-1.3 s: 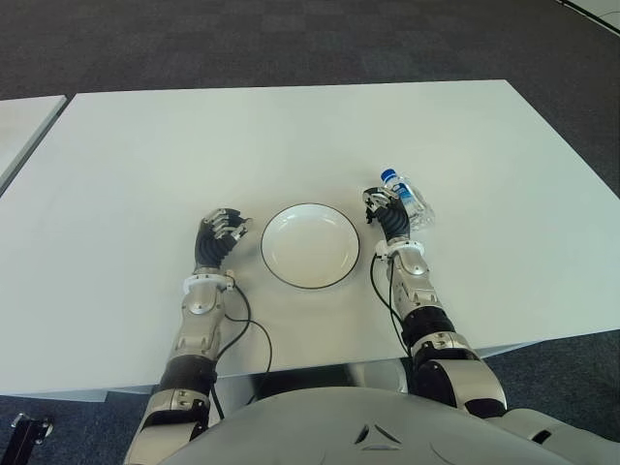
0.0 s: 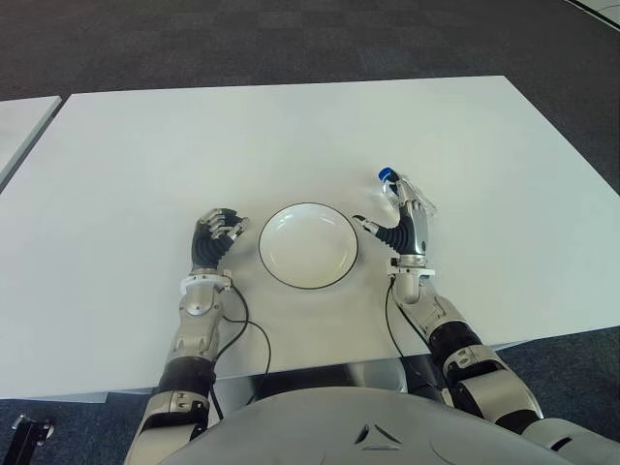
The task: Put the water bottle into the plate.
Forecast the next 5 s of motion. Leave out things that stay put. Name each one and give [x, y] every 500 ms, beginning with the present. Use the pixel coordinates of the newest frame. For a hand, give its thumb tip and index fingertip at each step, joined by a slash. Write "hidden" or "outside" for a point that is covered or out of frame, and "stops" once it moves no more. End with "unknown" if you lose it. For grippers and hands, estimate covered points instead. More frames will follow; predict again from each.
right robot hand: [354, 217]/[389, 174] [360, 210]/[403, 167] [366, 203]/[416, 160] [372, 197]/[429, 152] [367, 195]/[415, 154] [368, 191]/[406, 156] [370, 189]/[400, 159] [372, 194]/[401, 166] stops

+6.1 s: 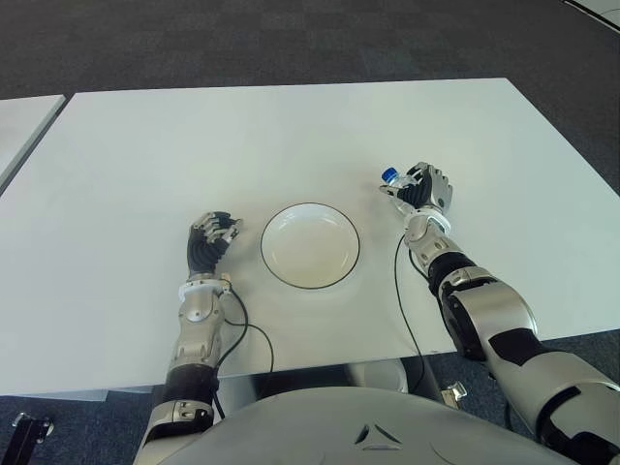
clear water bottle with blue cap: [412, 199] [409, 194] [406, 189] [394, 172] [366, 184] [337, 195] [320, 216] [321, 253] [323, 256] [325, 259] [325, 261]
white plate with dark rim: [309, 246] [309, 246] [309, 246] [309, 246] [309, 246] [309, 246] [310, 246] [314, 246] [317, 249] [321, 251] [322, 253]
right robot hand: [380, 188]/[408, 171] [376, 183]/[405, 166] [372, 178]/[402, 161] [357, 162]/[390, 140] [331, 185]/[355, 154] [305, 209]/[320, 168] [293, 239]/[297, 195] [304, 281]/[291, 241] [309, 285]/[292, 246] [313, 289]/[292, 250] [314, 292]/[278, 241]

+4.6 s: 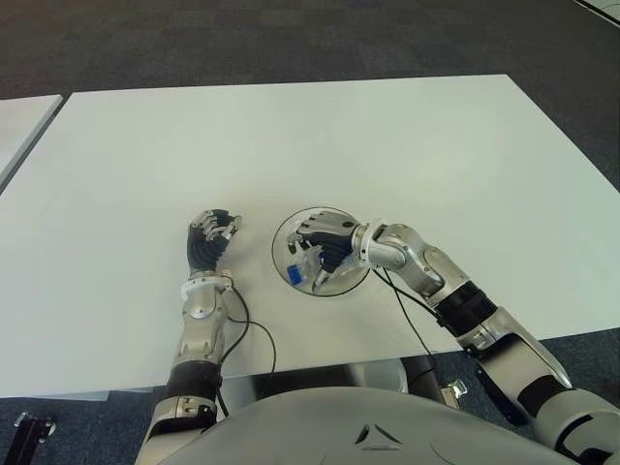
clear water bottle with blue cap: [325, 260] [325, 262] [320, 267] [322, 256] [322, 251] [322, 253] [322, 251] [321, 245] [321, 240] stops
right robot hand: [314, 290]/[293, 251] [314, 293]/[274, 238] [300, 288]/[270, 228] [287, 272]/[264, 208] [289, 258]/[274, 189] [289, 251]/[285, 176] [302, 220]/[330, 142] [342, 187]/[399, 122] [364, 171]/[428, 122] [383, 169]/[434, 138] [389, 180]/[416, 159]

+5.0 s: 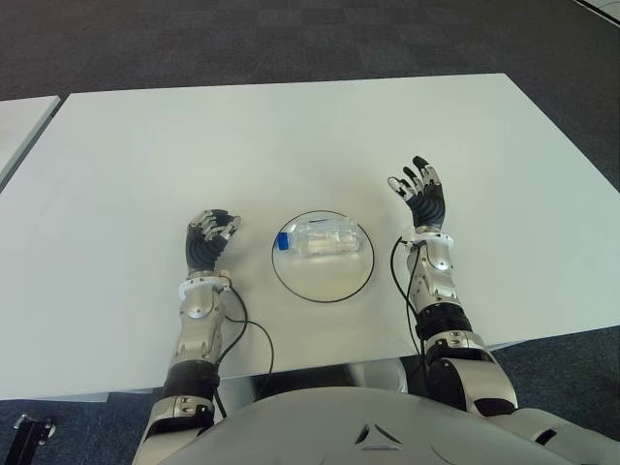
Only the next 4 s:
right robot hand: [389, 179]/[417, 158] [389, 188]/[407, 173] [395, 192]/[403, 180] [391, 191]/[398, 180] [389, 192]/[394, 181] [385, 197]/[389, 183] [384, 199]/[387, 185] [383, 200]/[385, 188] [383, 201]/[384, 190]

